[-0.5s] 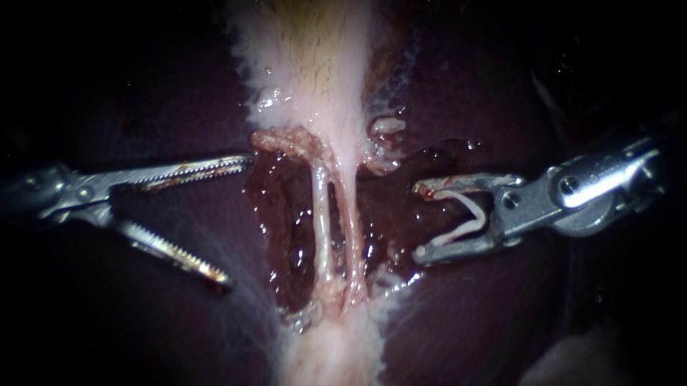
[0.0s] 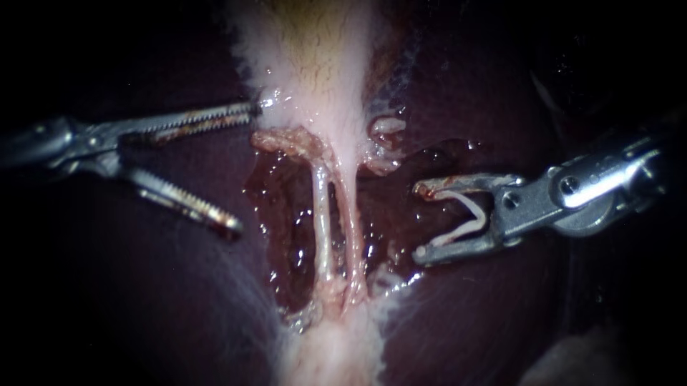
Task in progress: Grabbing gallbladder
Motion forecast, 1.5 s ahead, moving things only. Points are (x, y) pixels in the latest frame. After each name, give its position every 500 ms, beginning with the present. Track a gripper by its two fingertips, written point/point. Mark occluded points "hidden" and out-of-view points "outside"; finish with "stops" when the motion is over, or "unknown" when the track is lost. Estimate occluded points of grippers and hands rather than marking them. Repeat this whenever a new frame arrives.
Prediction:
pale gallbladder: (309, 73) (309, 73) (305, 69) (295, 65)
left gripper: (261, 107)/(239, 232) (303, 113)/(294, 183) (296, 130)/(298, 153) (277, 128)/(281, 141)

